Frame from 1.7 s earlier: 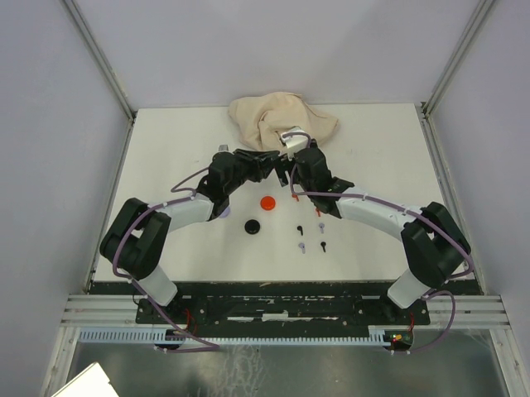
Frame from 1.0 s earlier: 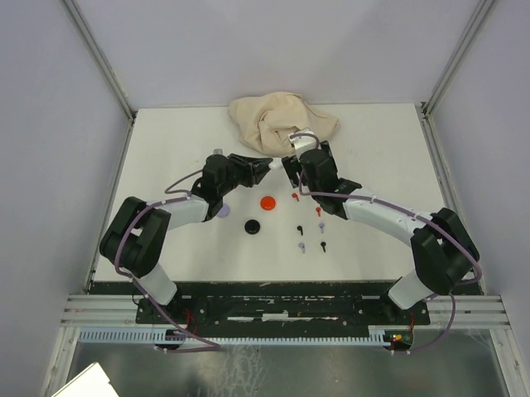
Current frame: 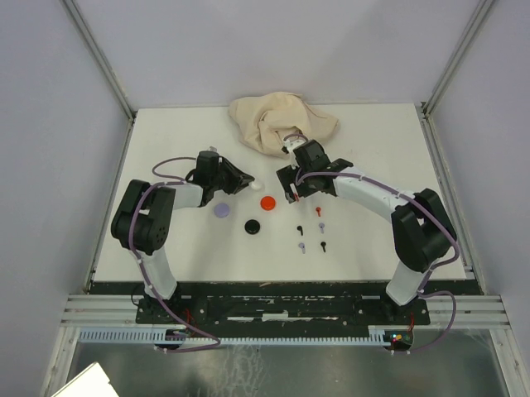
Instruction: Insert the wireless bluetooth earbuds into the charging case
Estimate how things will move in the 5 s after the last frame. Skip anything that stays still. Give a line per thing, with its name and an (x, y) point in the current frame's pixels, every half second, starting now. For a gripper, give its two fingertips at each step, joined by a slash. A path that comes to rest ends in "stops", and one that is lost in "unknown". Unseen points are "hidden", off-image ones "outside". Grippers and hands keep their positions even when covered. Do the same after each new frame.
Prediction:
red charging case: (267, 203) (267, 203) (267, 203) (267, 203) (269, 202) (273, 200) (269, 186) (268, 179) stops
robot's left gripper: (250, 182)/(253, 179) (245, 187)/(250, 180) (231, 185)/(236, 178) (226, 174)/(231, 167) (226, 177)/(231, 170) (234, 175)/(238, 168) (257, 178)/(261, 173) (264, 178)/(268, 173) (266, 178)/(269, 174) stops
robot's right gripper: (287, 197)/(308, 186) (274, 202)/(293, 191) (263, 207)/(281, 195) (262, 210)/(277, 199) (264, 208)/(274, 200) (269, 203)/(279, 195) (266, 186)/(276, 177) stops

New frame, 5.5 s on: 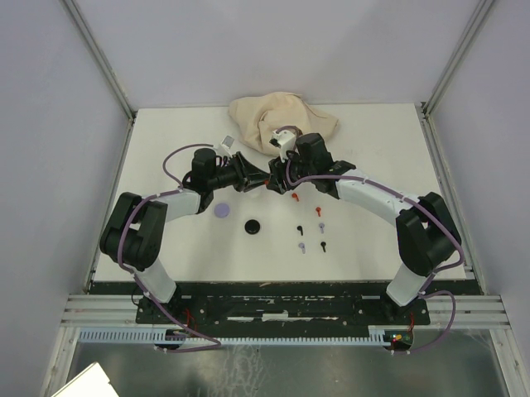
red charging case: (272, 179) (272, 179) (272, 179) (272, 179) (272, 176) (272, 168) (271, 161) (270, 157) (270, 165) (267, 170) (263, 172)
robot's left gripper: (268, 181)/(271, 177) (269, 180)/(271, 177) (269, 179)/(271, 177) (269, 179)/(270, 177) (269, 174)/(271, 172) (269, 166)/(270, 164) (269, 160)/(270, 157) (269, 156)/(269, 153) (272, 164)/(272, 161) (260, 170)/(260, 167) (259, 171)/(258, 168)
robot's right gripper: (268, 186)/(278, 177) (267, 186)/(279, 176) (280, 167)/(303, 156) (280, 180)/(302, 170) (278, 185)/(300, 176) (276, 181)/(298, 173) (273, 180)/(295, 172) (271, 181)/(292, 173) (280, 179)/(303, 169) (289, 190)/(307, 182) (288, 190)/(300, 185)

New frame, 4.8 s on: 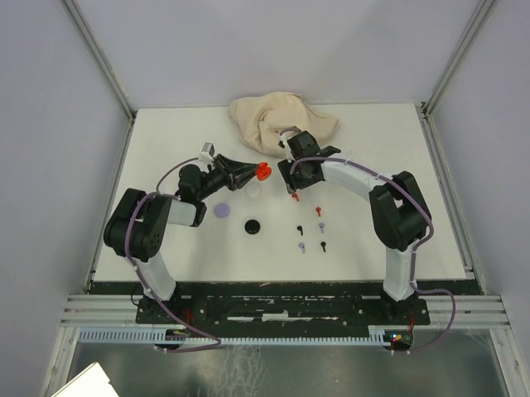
red charging case: (263, 171) (263, 173) (262, 174) (261, 175) (260, 176) (263, 176) (272, 174) (272, 173) stops
red earbud: (296, 197) (296, 197) (296, 197) (296, 197) (296, 197) hidden hidden (273, 167) stops
robot's left gripper: (259, 169)/(259, 166) (258, 171)/(258, 168) (257, 172)/(257, 168) (256, 173)/(256, 169) (256, 173)/(255, 170) (259, 174)/(259, 171) (269, 173)/(268, 169) (270, 170)/(269, 166) stops
robot's right gripper: (289, 191)/(303, 185) (290, 194)/(300, 189) (291, 198)/(299, 194) (291, 196)/(295, 194) (293, 194)/(296, 193) (288, 160)/(291, 159) (278, 160)/(280, 158) (271, 168)/(273, 165) stops

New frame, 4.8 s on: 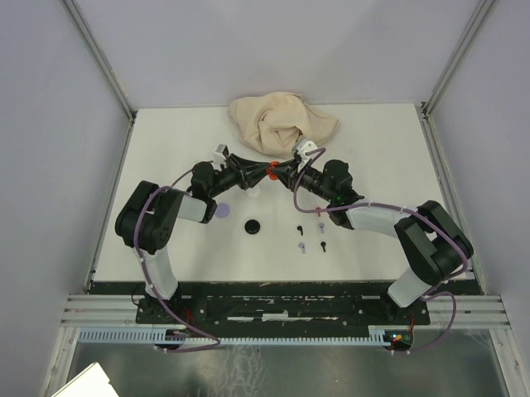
red charging case: (273, 170) (275, 168) (276, 170) (274, 174) (274, 175) (274, 176) (274, 176) (274, 176) (282, 182) (286, 182) (287, 180)
red earbud: (319, 211) (319, 211) (319, 211) (319, 211) (319, 211) (319, 211) (319, 211) (316, 202) (305, 169) (294, 171) (289, 174)
robot's left gripper: (271, 169)/(271, 165) (271, 168)/(271, 164) (272, 167)/(271, 163) (270, 172)/(270, 169) (270, 173)/(270, 170) (270, 173)/(270, 170) (270, 174)/(270, 171) (270, 174)/(270, 170) (277, 179)/(277, 175) (284, 180)/(284, 176) (285, 177)/(285, 173)
robot's right gripper: (271, 169)/(273, 166) (270, 173)/(275, 167) (296, 144)/(313, 138) (311, 190)/(328, 187) (311, 205)/(325, 203) (311, 211)/(323, 208) (314, 210)/(320, 209) (314, 202)/(316, 202) (305, 160)/(307, 159) (293, 164)/(295, 163) (290, 171)/(291, 170)

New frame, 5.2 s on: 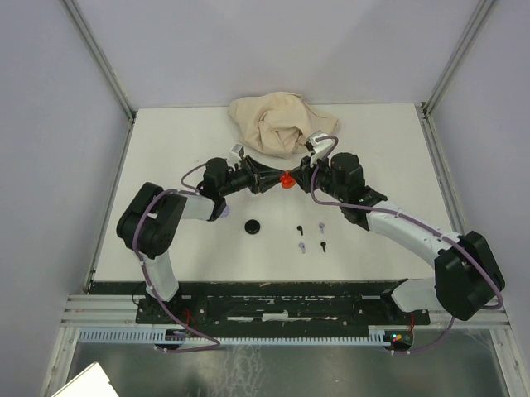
red charging case: (287, 179) (287, 179) (287, 177) (287, 173) (282, 167) (282, 164) (287, 166) (286, 169) (285, 176) (283, 184) (280, 192)
robot's left gripper: (285, 177)/(285, 173) (285, 176)/(285, 172) (285, 174)/(285, 170) (284, 171)/(284, 167) (279, 164)/(279, 160) (274, 158)/(273, 154) (283, 167)/(282, 163) (281, 168)/(280, 164) (280, 174)/(279, 170) (278, 177)/(279, 173) (273, 190)/(276, 187)
robot's right gripper: (290, 172)/(292, 171) (290, 172)/(291, 171) (290, 173)/(291, 172) (291, 171)/(306, 163) (294, 176)/(318, 166) (291, 179)/(315, 169) (279, 179)/(304, 168) (282, 175)/(307, 164) (291, 176)/(317, 165) (309, 167)/(338, 161) (310, 174)/(337, 168)

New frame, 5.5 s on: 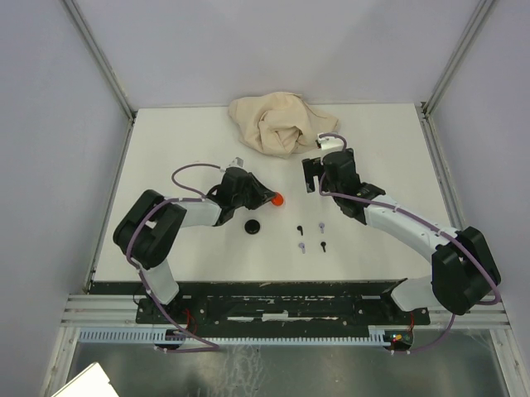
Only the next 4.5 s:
robot's left gripper: (271, 197)/(274, 194) (270, 200)/(274, 197) (267, 205)/(273, 201) (258, 199)/(267, 193) (217, 188)/(234, 171) (188, 198)/(200, 177) (186, 208)/(196, 187) (185, 211)/(194, 190) (184, 213)/(193, 191) (193, 206)/(201, 186)
robot's right gripper: (310, 176)/(337, 169) (310, 176)/(337, 169) (309, 177)/(336, 170) (306, 178)/(333, 171) (268, 191)/(289, 178) (226, 213)/(242, 196) (223, 218)/(237, 201) (217, 220)/(231, 204) (218, 217)/(228, 206) (230, 213)/(239, 203)

